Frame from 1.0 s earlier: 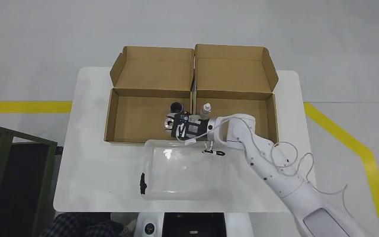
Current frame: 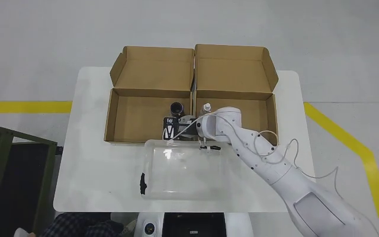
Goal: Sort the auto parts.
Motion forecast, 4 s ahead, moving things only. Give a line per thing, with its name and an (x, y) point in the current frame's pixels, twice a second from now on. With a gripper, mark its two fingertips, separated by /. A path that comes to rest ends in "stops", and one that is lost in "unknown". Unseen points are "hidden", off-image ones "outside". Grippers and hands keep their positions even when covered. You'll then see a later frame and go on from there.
robot gripper: (171, 132)/(172, 121) (172, 133)/(173, 122) (170, 135)/(171, 117) (167, 135)/(168, 112) (164, 131)/(165, 106) (181, 143)/(192, 109) (211, 155)/(235, 116) (236, 157)/(268, 122) (261, 158)/(300, 128)

